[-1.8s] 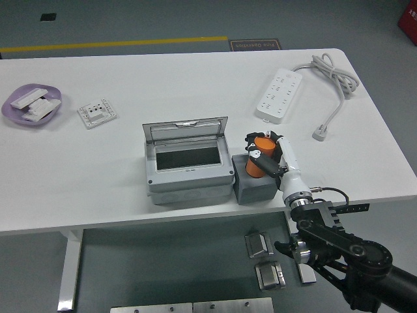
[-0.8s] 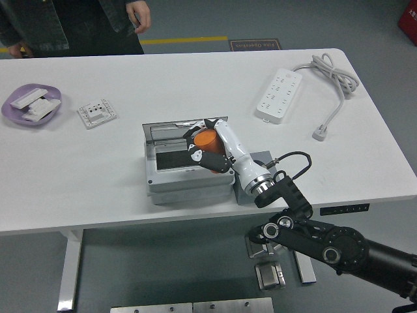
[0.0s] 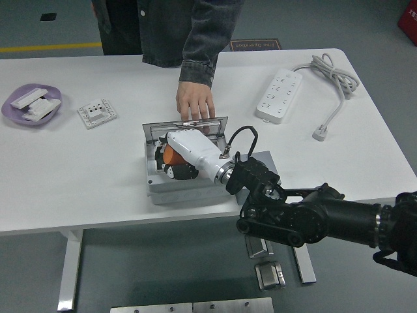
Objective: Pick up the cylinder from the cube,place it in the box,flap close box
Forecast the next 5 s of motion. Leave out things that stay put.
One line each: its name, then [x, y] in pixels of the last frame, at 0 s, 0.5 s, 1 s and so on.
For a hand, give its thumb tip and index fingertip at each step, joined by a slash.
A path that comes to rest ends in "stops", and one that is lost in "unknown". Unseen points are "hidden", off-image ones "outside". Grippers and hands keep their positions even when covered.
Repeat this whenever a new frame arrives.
transparent hinged box lid: [185, 130] [185, 130] [184, 126] [184, 125] [184, 125] [184, 128] [185, 133] [186, 142] [188, 152] [188, 155] [188, 155]
white and black robot hand: [163, 166]/[157, 144] [164, 168]/[156, 143] [155, 161]/[149, 129] [153, 140]/[154, 105] [159, 123]/[164, 89] [170, 135]/[173, 104] [173, 153]/[172, 121] [177, 168]/[176, 136] [183, 176]/[182, 146] [200, 156]/[203, 128] [223, 119]/[233, 94]
human hand on the right: [179, 112]/[185, 127] [174, 102]/[184, 126] [175, 101]/[183, 129] [176, 101]/[185, 134] [177, 101]/[185, 132] [177, 102]/[183, 126] [177, 103]/[182, 126] [176, 104]/[183, 132] [173, 101]/[185, 130] outside outside
human hand on the left: outside [93, 28]/[96, 35] [92, 27]/[96, 34] [92, 27]/[95, 34] [93, 27]/[96, 33] [95, 25]/[98, 31] [97, 23]/[101, 30] [100, 18]/[103, 24] outside outside outside

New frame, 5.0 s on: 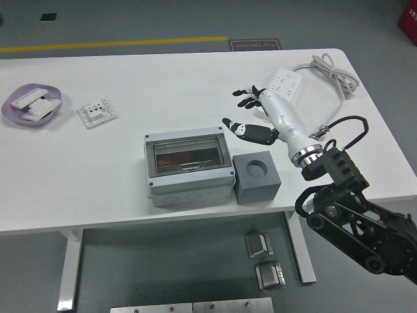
white and black robot hand: [223, 119]/[233, 94] [308, 74]/[323, 57] [349, 68]/[364, 56] [356, 71]/[370, 61] [357, 74]/[371, 65] [359, 75]/[372, 67] [361, 71]/[372, 64] [361, 71]/[371, 65] [354, 73]/[359, 71] [350, 76]/[354, 75] [345, 79]/[348, 78]

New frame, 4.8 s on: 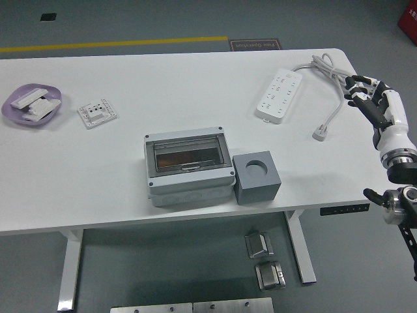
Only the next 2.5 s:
white and black robot hand: [348, 78]/[352, 76] [339, 82]/[343, 80] [341, 80]/[345, 79] [336, 80]/[339, 78] [332, 82]/[335, 80] [330, 83]/[333, 81]

